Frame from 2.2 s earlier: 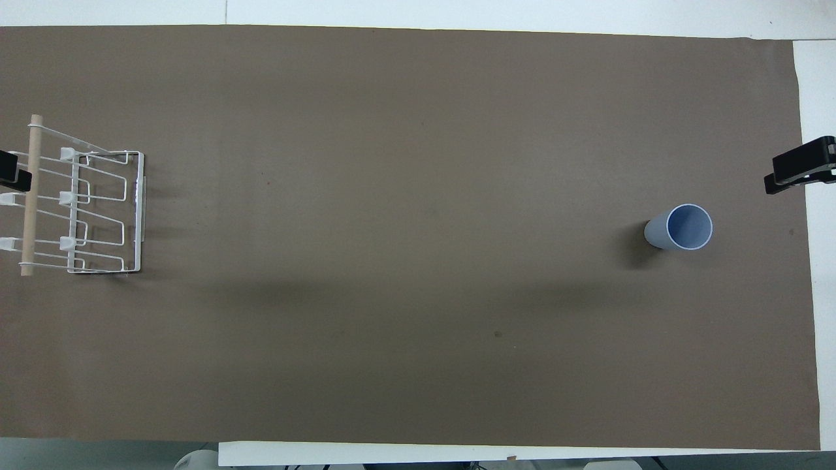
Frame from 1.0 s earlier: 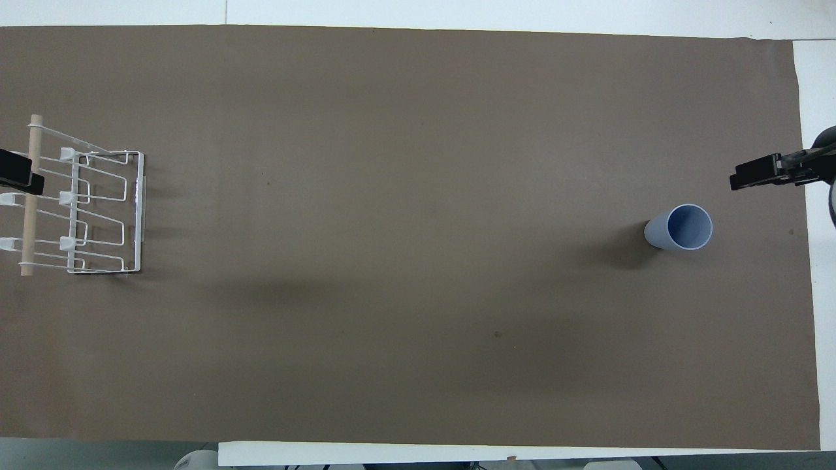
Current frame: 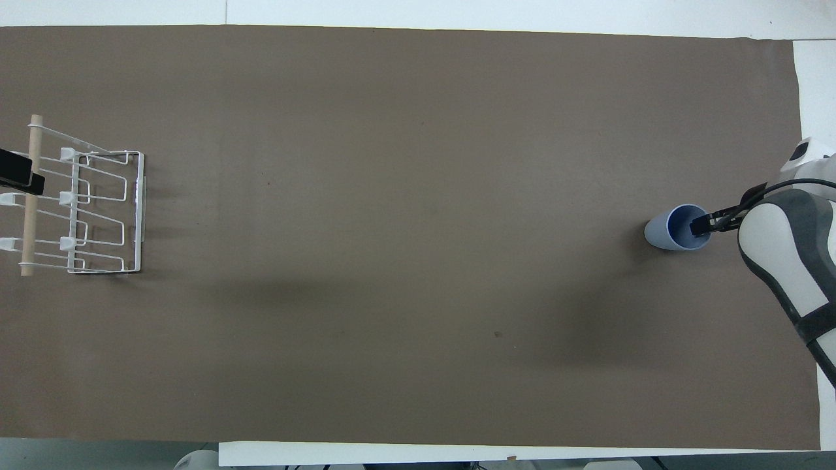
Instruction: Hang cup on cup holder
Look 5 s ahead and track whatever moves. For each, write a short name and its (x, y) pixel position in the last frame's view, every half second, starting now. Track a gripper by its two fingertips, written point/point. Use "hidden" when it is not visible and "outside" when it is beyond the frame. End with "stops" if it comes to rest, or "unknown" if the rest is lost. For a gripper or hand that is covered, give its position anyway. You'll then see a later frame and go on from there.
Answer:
blue plastic cup: (679, 227) (678, 228) (615, 196) (439, 179) (324, 180) (289, 188) (295, 196) (304, 210) (310, 219) stops
robot's left gripper: (33, 185)/outside (33, 185)/outside (33, 185)/outside (42, 193)/outside (159, 197)/(85, 223) (170, 182)/(120, 248) (161, 181)/(130, 267) (206, 156)/(196, 237) (252, 177)/(242, 247) (271, 181)/(264, 246) (293, 189)/(287, 247)
robot's right gripper: (719, 223)/(689, 229) (699, 226)/(697, 226) (644, 193)/(642, 193) (493, 195)/(492, 194) (327, 201)/(325, 199) (320, 208)/(318, 206) (320, 210)/(318, 208) (335, 233)/(334, 231) stops

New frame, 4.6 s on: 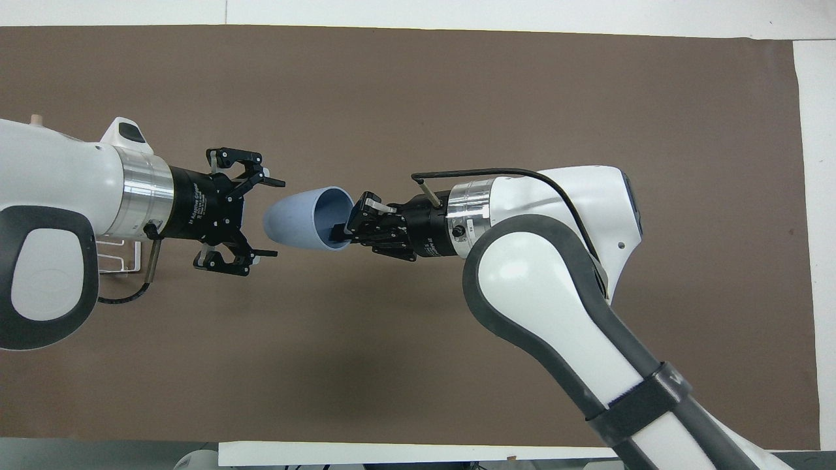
blue plastic cup: (310, 219) (310, 218) (311, 218) (254, 230) hidden (18, 136) (22, 137) (30, 141) (69, 157) hidden (93, 168)
robot's left gripper: (277, 184)/(271, 248) (297, 196)/(292, 242) (299, 197)/(294, 241) (243, 201)/(231, 242) (129, 177)/(107, 215) (31, 124)/(10, 166) (5, 116)/outside (8, 119)/outside (44, 115)/(29, 159) (46, 104)/(29, 158) (23, 143)/outside
robot's right gripper: (336, 236)/(334, 235) (337, 235)/(335, 233) (348, 237)/(330, 221) (483, 176)/(440, 153) (682, 157)/(622, 150) (793, 198)/(716, 195) (816, 214)/(739, 210) (810, 220)/(735, 216) stops

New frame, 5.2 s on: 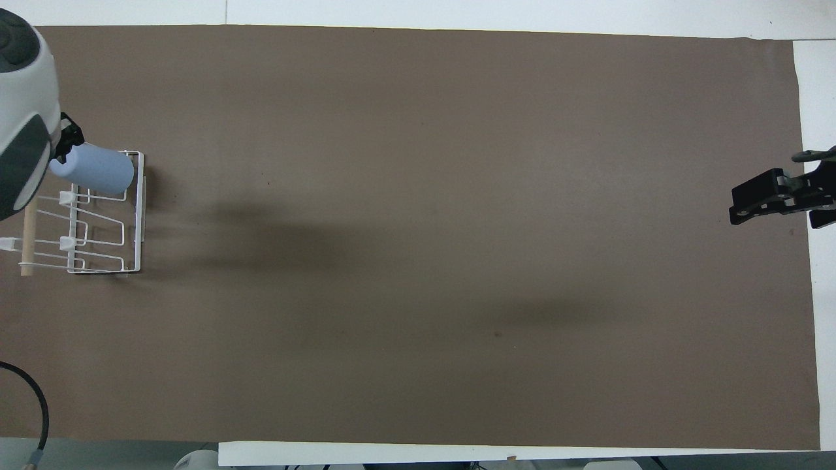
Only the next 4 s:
robot's left gripper: (51, 157)/outside (48, 185)/outside (50, 197)/outside (72, 202)/outside (63, 203)/outside stops

